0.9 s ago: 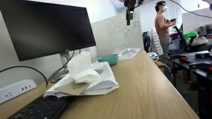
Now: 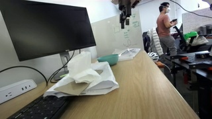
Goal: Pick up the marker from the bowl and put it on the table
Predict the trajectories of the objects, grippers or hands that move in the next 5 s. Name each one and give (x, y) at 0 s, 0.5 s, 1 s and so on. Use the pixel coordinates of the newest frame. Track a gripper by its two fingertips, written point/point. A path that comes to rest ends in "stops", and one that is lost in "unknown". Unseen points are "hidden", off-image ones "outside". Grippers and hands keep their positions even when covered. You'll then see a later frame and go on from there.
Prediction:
blue and white marker: hidden hidden hidden hidden hidden hidden hidden hidden (107, 56) (112, 49) (122, 55)
gripper: (122, 29)/(127, 26) (109, 43)/(116, 43) (108, 50)/(116, 50) (108, 55)/(114, 55) (107, 58)/(111, 58) (106, 61)/(111, 61) (108, 64)/(111, 64) (108, 64)/(110, 64) (105, 57)/(106, 57) (108, 50)/(110, 50) (123, 55)/(126, 55)

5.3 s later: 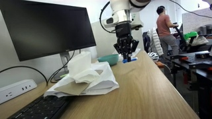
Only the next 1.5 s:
blue and white marker: (130, 60) (133, 65) (135, 69) (137, 70)
gripper: (126, 62)/(129, 62) (129, 66)/(132, 67) (126, 67)/(133, 68) (117, 56)/(130, 57)

